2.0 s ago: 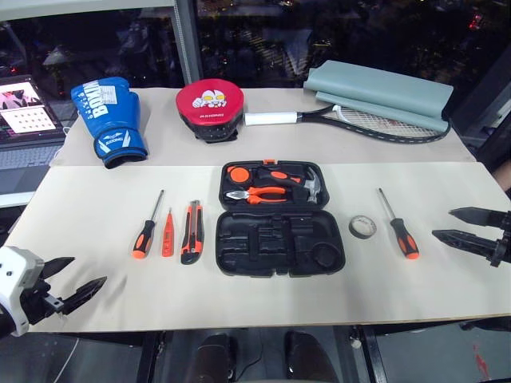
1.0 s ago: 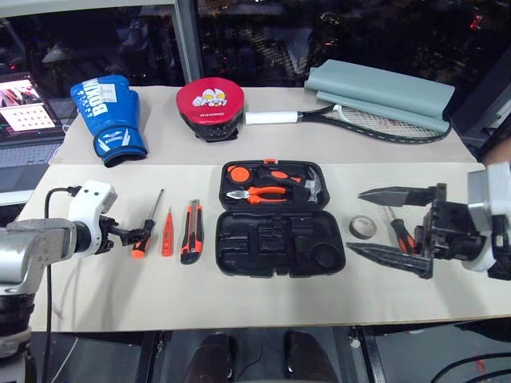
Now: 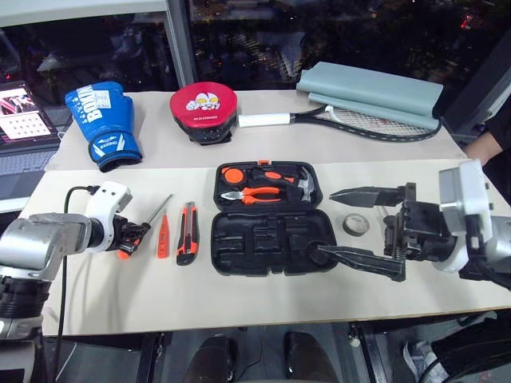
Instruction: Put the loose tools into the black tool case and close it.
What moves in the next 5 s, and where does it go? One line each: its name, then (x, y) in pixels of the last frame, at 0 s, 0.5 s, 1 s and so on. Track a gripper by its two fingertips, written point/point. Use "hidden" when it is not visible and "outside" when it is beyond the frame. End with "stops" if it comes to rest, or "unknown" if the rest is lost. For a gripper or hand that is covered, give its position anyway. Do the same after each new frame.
black and orange screwdriver: (141, 230) (123, 226) (198, 219) (273, 211) (270, 215) (267, 219) (266, 217) (266, 217) (266, 217) (267, 216) (271, 217)
black and orange screwdriver: (396, 227) (397, 227) (401, 229) (406, 231) stops
orange voltage tester pen: (164, 236) (163, 235) (168, 234) (172, 232) stops
orange and black utility knife: (188, 234) (188, 234) (192, 232) (196, 231) stops
roll of tape: (356, 225) (357, 225) (362, 227) (368, 228) stops
left gripper: (145, 232)/(134, 235) (128, 226)/(117, 229) (201, 221)/(197, 219) (274, 216)/(277, 210) (268, 220)/(270, 213) (265, 223)/(267, 215) (263, 223)/(265, 214) (264, 205)/(267, 191) (267, 216)/(269, 212) (270, 219)/(272, 215) (272, 220)/(275, 217)
right gripper: (317, 248)/(328, 197) (311, 243)/(325, 195) (323, 244)/(343, 203) (336, 246)/(361, 212) (342, 241)/(370, 210) (345, 236)/(374, 207) (344, 234)/(373, 205) (345, 235)/(373, 207) (346, 237)/(374, 209) stops

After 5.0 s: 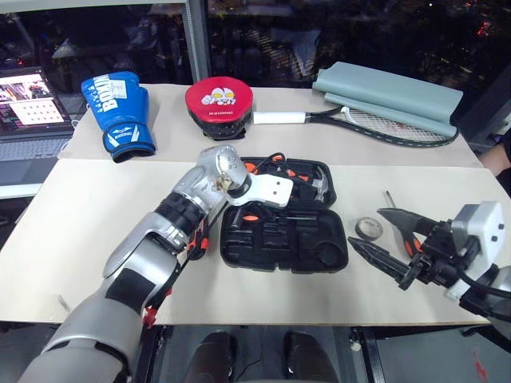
black and orange screwdriver: (407, 232) (407, 232) (401, 228) (403, 229) (410, 204) (339, 216) (296, 225) (293, 225) stops
roll of tape: (369, 229) (369, 229) (363, 226) (366, 227) (359, 224) stops
left gripper: (272, 220)/(275, 217) (263, 191)/(266, 164) (254, 212)/(265, 172) (256, 215)/(266, 175) (255, 211)/(262, 172) (244, 217)/(251, 179) (238, 219)/(245, 181) (240, 214)/(246, 176) stops
right gripper: (348, 238)/(377, 211) (391, 248)/(428, 233) (440, 258)/(479, 247) (398, 246)/(429, 242) (414, 228)/(431, 223) (359, 231)/(364, 219) (323, 234)/(321, 219) (318, 236)/(317, 214) (309, 233)/(309, 208) (295, 220)/(297, 211) (290, 224)/(291, 221)

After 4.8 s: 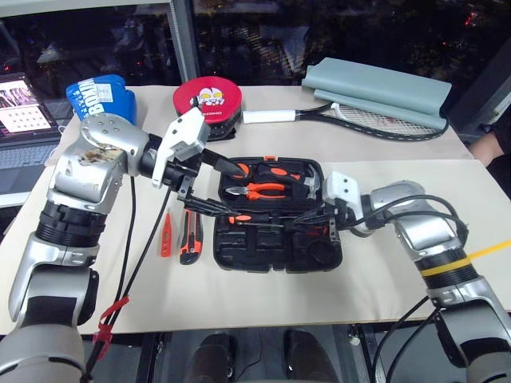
orange voltage tester pen: (166, 235) (166, 235) (165, 235) (163, 235) (162, 235) (163, 235) (168, 233) (168, 233) (165, 235) (190, 232) (232, 225)
left gripper: (240, 214)/(246, 175) (237, 215)/(243, 176) (232, 216)/(238, 179) (229, 220)/(236, 183) (215, 229)/(220, 194) (179, 246)/(175, 212) (150, 253)/(133, 227) (165, 238)/(143, 227) (176, 229)/(161, 227) (196, 228)/(188, 226) (234, 226)/(232, 220)
right gripper: (292, 224)/(293, 221) (286, 225)/(287, 221) (282, 225)/(282, 221) (278, 225)/(279, 221) (285, 225)/(286, 219) (307, 228)/(309, 216) (309, 233)/(314, 203) (292, 244)/(304, 203) (285, 244)/(303, 203) (292, 246)/(312, 207) (300, 256)/(320, 218)

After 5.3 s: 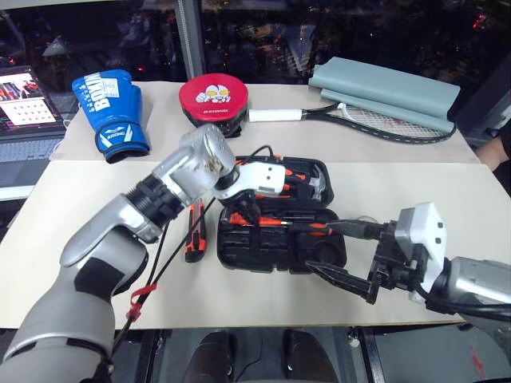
orange voltage tester pen: (257, 221) (257, 234) (259, 233) (257, 233) (254, 233) (254, 233) (255, 233) (256, 233) (257, 233) stops
left gripper: (257, 224)/(259, 216) (256, 238)/(259, 229) (257, 238)/(259, 229) (259, 242)/(261, 227) (267, 226)/(267, 204) (268, 216)/(267, 199) (262, 221)/(261, 215) (257, 234)/(257, 230) (258, 234)/(257, 230) (259, 233)/(259, 229) (262, 232)/(261, 229)
right gripper: (305, 263)/(325, 225) (308, 258)/(329, 221) (308, 254)/(332, 218) (308, 253)/(331, 217) (309, 257)/(331, 222) (312, 259)/(334, 226) (316, 259)/(339, 227) stops

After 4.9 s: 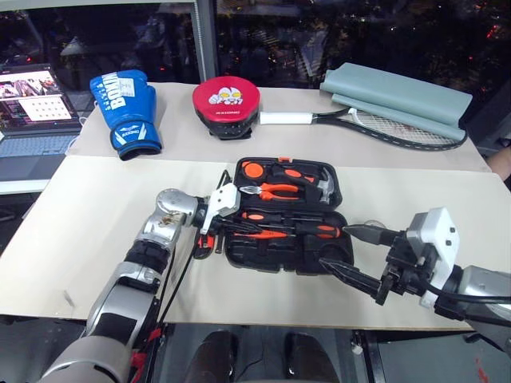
black and orange screwdriver: (275, 218) (275, 218) (271, 218) (264, 218) (265, 218) stops
black and orange screwdriver: (302, 230) (302, 230) (297, 229) (291, 227) (291, 228) (292, 228) stops
orange voltage tester pen: (261, 234) (260, 234) (256, 234) (251, 235) (251, 235) (252, 235) stops
orange and black utility knife: (205, 229) (205, 229) (200, 230) (193, 232) (193, 232) (195, 231) (197, 231) (195, 225) (181, 203) (223, 228) (266, 253)
roll of tape: (374, 232) (374, 232) (369, 230) (362, 227) (363, 227) (364, 227) stops
left gripper: (262, 231)/(261, 228) (261, 234)/(261, 231) (238, 231)/(237, 218) (209, 226)/(207, 202) (193, 232)/(177, 215) (187, 232)/(163, 219) (215, 235)/(190, 227) (204, 229)/(189, 224) (186, 210)/(173, 204) (219, 236)/(213, 226) (253, 261)/(253, 247)
right gripper: (319, 259)/(342, 228) (319, 258)/(343, 227) (321, 256)/(343, 224) (325, 252)/(346, 218) (322, 252)/(339, 216) (316, 255)/(331, 219) (311, 253)/(329, 220) (313, 251)/(333, 220) (319, 251)/(342, 221) (323, 258)/(347, 227) (327, 265)/(351, 234)

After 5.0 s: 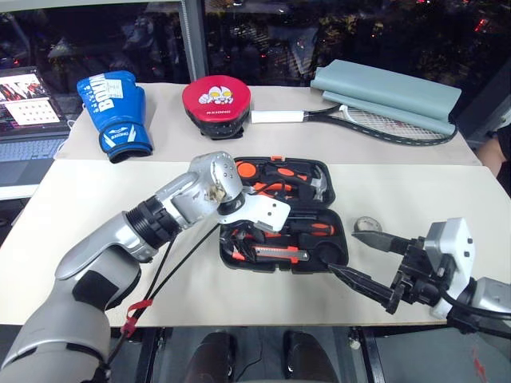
left gripper: (253, 261)/(253, 247) (256, 263)/(257, 246) (280, 245)/(286, 213) (256, 240)/(260, 229) (249, 243)/(251, 240) (248, 248)/(250, 245) (255, 247)/(257, 244) (258, 230)/(261, 225) (226, 231)/(238, 191) (234, 239)/(243, 195) (236, 249)/(249, 206)
right gripper: (327, 265)/(351, 234) (327, 263)/(351, 232) (326, 263)/(350, 232) (328, 264)/(352, 232) (328, 264)/(352, 233) (328, 265)/(352, 234) (327, 265)/(351, 233) (337, 263)/(364, 234) (394, 248)/(414, 220) (359, 245)/(370, 227) (351, 236)/(361, 227)

